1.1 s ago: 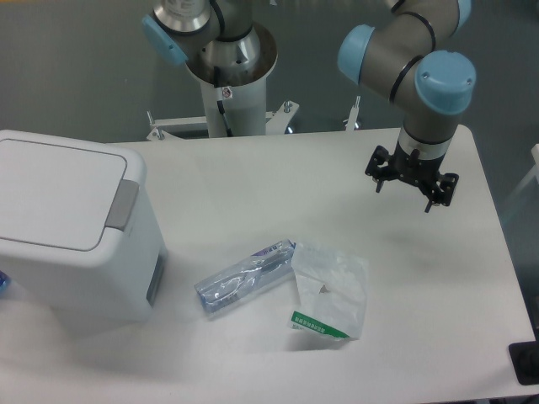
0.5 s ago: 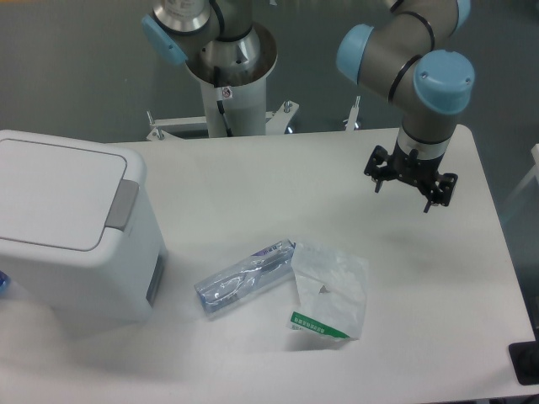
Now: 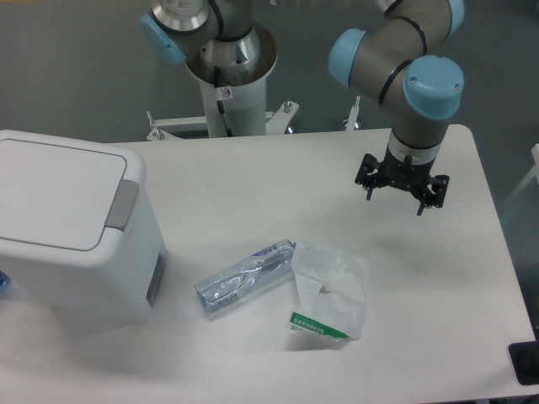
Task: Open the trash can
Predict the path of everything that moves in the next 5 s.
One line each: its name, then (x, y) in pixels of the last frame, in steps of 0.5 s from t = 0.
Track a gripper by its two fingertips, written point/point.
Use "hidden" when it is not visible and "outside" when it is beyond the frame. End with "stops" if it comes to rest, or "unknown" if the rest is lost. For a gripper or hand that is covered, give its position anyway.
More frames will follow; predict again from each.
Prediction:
gripper: (416, 211)/(370, 196) (405, 216)/(358, 206) (365, 230)/(315, 223) (318, 242)/(265, 234) (282, 244)/(223, 232) (243, 235)/(181, 221) (206, 229)/(143, 212) (194, 219)/(132, 202) (195, 224)/(134, 207) stops

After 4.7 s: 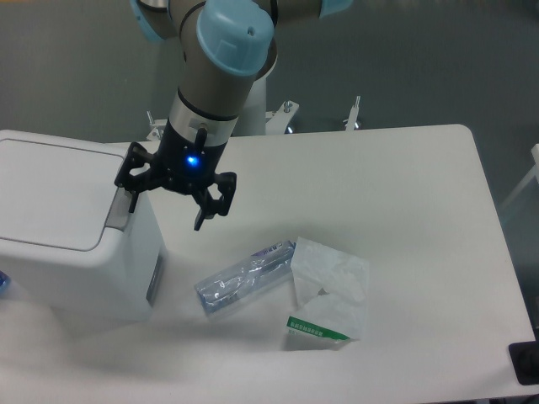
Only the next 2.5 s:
gripper: (195, 225)/(135, 208) (195, 226)/(135, 209) (196, 228)/(137, 212) (197, 228)/(136, 212) (261, 250)/(199, 238) (356, 253)/(298, 242)

